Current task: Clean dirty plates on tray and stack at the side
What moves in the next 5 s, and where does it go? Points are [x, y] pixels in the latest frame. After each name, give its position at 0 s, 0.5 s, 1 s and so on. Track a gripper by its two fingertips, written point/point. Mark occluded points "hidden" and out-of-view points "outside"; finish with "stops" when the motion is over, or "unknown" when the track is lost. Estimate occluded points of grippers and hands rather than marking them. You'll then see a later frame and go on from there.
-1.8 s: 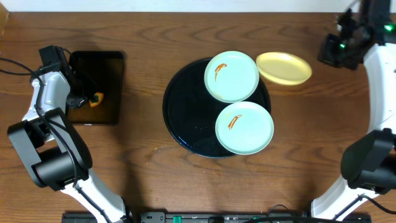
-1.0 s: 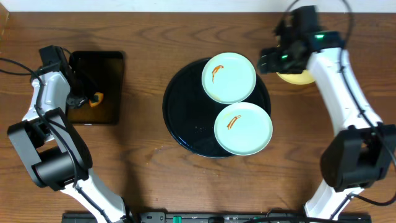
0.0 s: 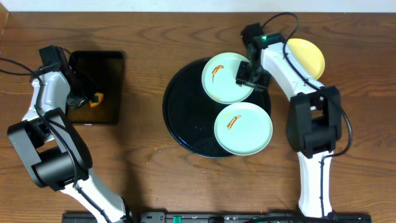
pale green plate: [229, 77] [218, 81] [195, 92] [191, 101] [191, 105] [193, 103] stops
orange sponge: [95, 98] [95, 98] [95, 98] [95, 98] [95, 98] [96, 100] [97, 101] [87, 87] [77, 67] [71, 48] [85, 77]
robot's left gripper: [90, 95]/[91, 94] [90, 95]/[91, 94] [90, 95]/[91, 94] [90, 95]/[91, 94] [90, 95]/[91, 94] [91, 94]/[92, 93] [94, 99]/[95, 98] [78, 80]/[79, 79] [86, 86]/[87, 85] [69, 55]/[70, 55] [80, 75]/[81, 74]
robot's right gripper: [242, 85]/[255, 89] [243, 88]/[243, 88] [221, 95]/[221, 95] [213, 99]/[213, 99] [220, 99]/[220, 99] [219, 96]/[219, 96] [217, 95]/[217, 95] [216, 94]/[216, 94] stops

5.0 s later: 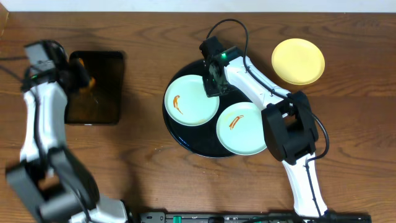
orange sponge: [85, 77] [103, 61] [112, 61] [148, 82] [178, 96] [191, 102] [188, 105] [176, 109] [178, 107] [189, 105] [188, 107]
robot's left gripper: [80, 75]/[81, 74] [102, 66]/[103, 65] [102, 57]/[103, 56] [155, 87]/[156, 87] [185, 104]/[186, 103] [194, 100]/[195, 100] [187, 101]/[188, 100] [166, 106]/[167, 106] [173, 102]/[174, 102] [187, 101]/[188, 101] [193, 104]/[194, 104]

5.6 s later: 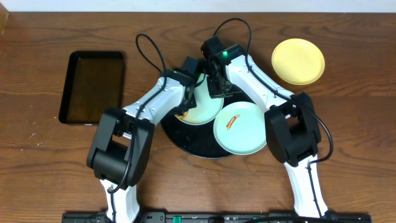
pale green plate: [197, 99] [197, 99] [197, 98] [195, 100] [193, 101] [195, 96] [200, 88] [212, 84] [217, 83] stops
orange sponge: [183, 111] [187, 102] [192, 93] [183, 98] [175, 102] [170, 104] [169, 103] [124, 90] [102, 90] [96, 92] [92, 93]
robot's left gripper: [176, 107]/[177, 107] [178, 93]/[179, 92] [188, 88]/[189, 88] [186, 95]/[187, 95] [170, 102]/[171, 101] [156, 89]/[157, 89] [165, 99]/[166, 98] [109, 80]/[109, 80] [97, 86]/[98, 85] [91, 88]/[92, 87] [86, 89]/[87, 88]
robot's right gripper: [223, 94]/[223, 94] [223, 94]/[223, 94] [223, 94]/[223, 94] [224, 95]/[224, 95] [221, 96]/[221, 96] [224, 95]/[224, 95] [226, 78]/[226, 78] [234, 68]/[234, 68] [232, 53]/[232, 53] [239, 61]/[252, 59] [235, 89]/[244, 90]

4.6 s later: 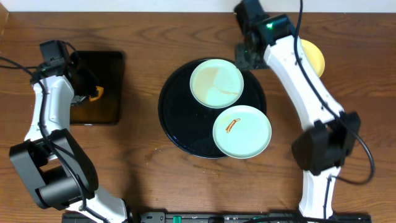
pale green plate: [217, 83] [217, 83] [214, 84] [215, 77] [216, 68] [213, 69] [226, 71] [250, 72] [269, 72] [283, 70] [283, 70]
robot's right gripper: [246, 66]/[257, 65] [234, 91]/[243, 92] [236, 90]/[236, 90] [241, 64]/[241, 64] [228, 53]/[228, 53] [218, 53]/[218, 53] [214, 59]/[214, 59] [249, 57]/[249, 57] [334, 55]/[334, 55] [293, 67]/[296, 67] [310, 64]/[310, 64]

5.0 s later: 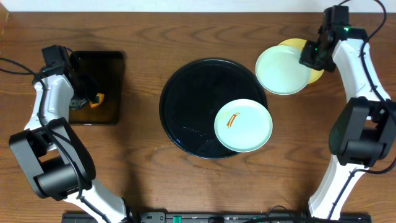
pale green plate: [283, 70] [286, 68] [299, 59] stops
pale green plate: [243, 125] [243, 125] [243, 125] [243, 125] [243, 125] [243, 125] [243, 125] [238, 122] [218, 110] [208, 104] [207, 103]
orange sponge: [95, 99] [95, 99] [96, 100] [96, 100] [96, 100] [96, 100] [96, 100] [96, 100] [96, 100] [99, 96] [116, 87]
robot's left gripper: [90, 95]/[91, 95] [91, 96]/[92, 95] [91, 96]/[92, 95] [91, 97]/[92, 96] [91, 96]/[92, 95] [91, 96]/[92, 95] [91, 96]/[92, 95] [91, 96]/[92, 95] [91, 96]/[92, 95] [93, 96]/[94, 95] [101, 87]/[101, 86]
robot's right gripper: [310, 64]/[310, 64] [305, 73]/[305, 73] [322, 68]/[322, 68] [283, 78]/[283, 78] [275, 108]/[289, 108] [260, 139]/[290, 152] [263, 136]/[278, 145] [261, 136]/[262, 136] [242, 114]/[242, 114] [232, 104]/[232, 104] [232, 101]/[232, 101]

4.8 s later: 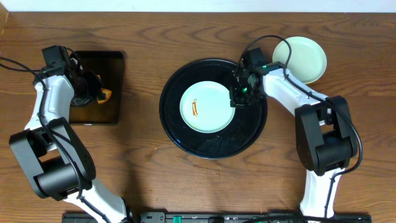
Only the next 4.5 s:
pale green plate: [207, 107] [207, 98] [207, 99] stops
orange sponge: [102, 92] [137, 80] [174, 88] [196, 96] [209, 101] [207, 103] [191, 101] [200, 89] [200, 94] [184, 88]
robot's left gripper: [98, 91]/[99, 90] [134, 81]/[135, 81] [173, 89]/[174, 88] [197, 96]/[198, 96] [202, 99]/[203, 99] [208, 101]/[210, 101] [183, 99]/[184, 99] [198, 84]/[199, 84] [200, 92]/[201, 92] [167, 92]/[168, 92]

